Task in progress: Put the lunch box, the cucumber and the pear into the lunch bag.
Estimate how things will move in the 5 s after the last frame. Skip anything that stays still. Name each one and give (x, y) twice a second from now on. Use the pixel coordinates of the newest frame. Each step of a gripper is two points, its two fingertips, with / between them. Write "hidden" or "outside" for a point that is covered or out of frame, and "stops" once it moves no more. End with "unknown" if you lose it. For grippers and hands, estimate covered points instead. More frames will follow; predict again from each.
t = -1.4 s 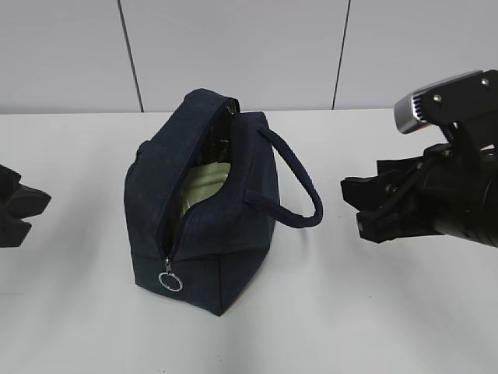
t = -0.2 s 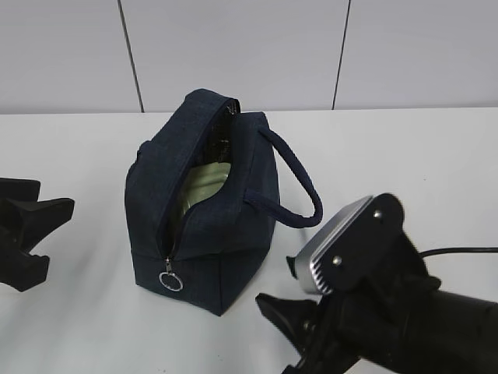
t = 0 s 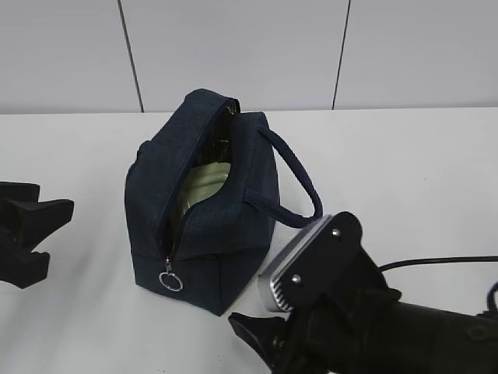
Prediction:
robot's right gripper: (236, 331)/(263, 295) (173, 319)/(200, 286) (161, 323)/(183, 295) (167, 331)/(189, 304) (170, 314)/(192, 288) (170, 314)/(192, 289) (157, 302)/(179, 278) (162, 304)/(178, 287) (169, 298)/(172, 294) (175, 296)/(175, 296) (172, 280)/(172, 280)

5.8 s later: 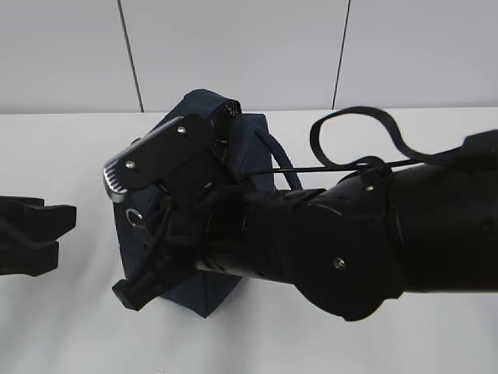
robot's left gripper: (62, 191)/(85, 197) (81, 233)/(99, 243) (79, 234)/(92, 248) (84, 201)/(95, 211) (78, 162)/(89, 169) (103, 168)/(111, 178) (119, 192)/(125, 203) (137, 206)/(142, 215) (142, 210)/(143, 210) stops
robot's right gripper: (143, 235)/(143, 235) (142, 232)/(142, 232) (143, 233)/(143, 233) (144, 233)/(144, 233) (144, 233)/(144, 233) (144, 233)/(144, 233) (144, 233)/(144, 233) (144, 233)/(144, 233) (141, 223)/(141, 223) (162, 170)/(162, 170) (166, 135)/(166, 135)

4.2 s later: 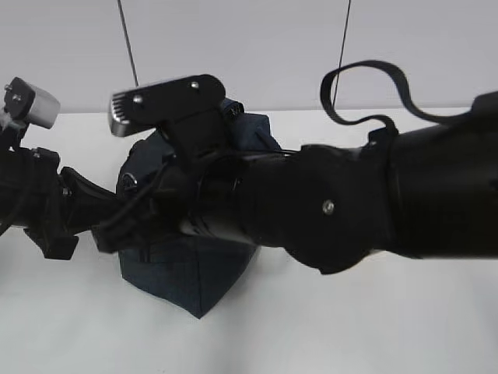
robot's left gripper: (142, 209)/(142, 209) (143, 208)/(143, 208) (142, 208)/(142, 208) (143, 210)/(143, 210) (142, 211)/(143, 211) (142, 212)/(142, 212) (142, 211)/(142, 212) (142, 211)/(142, 212) (135, 212)/(143, 221) (82, 215)/(92, 220) outside
robot's right gripper: (133, 199)/(133, 199) (169, 160)/(169, 160) (178, 114)/(178, 114) (233, 91)/(233, 91) (250, 85)/(250, 85) (249, 101)/(249, 101) (270, 120)/(270, 120) (272, 127)/(272, 127) (261, 92)/(286, 99) (246, 62)/(274, 64) (311, 147)/(337, 142)

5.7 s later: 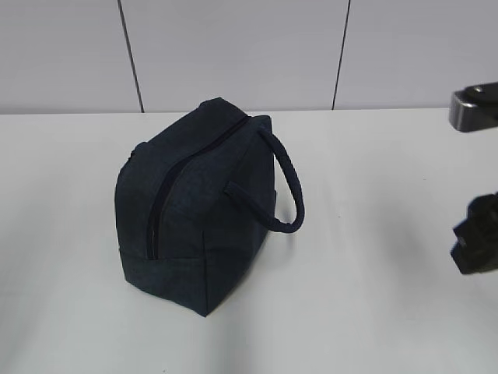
robot's right gripper: (458, 261)/(490, 248) outside outside outside stops

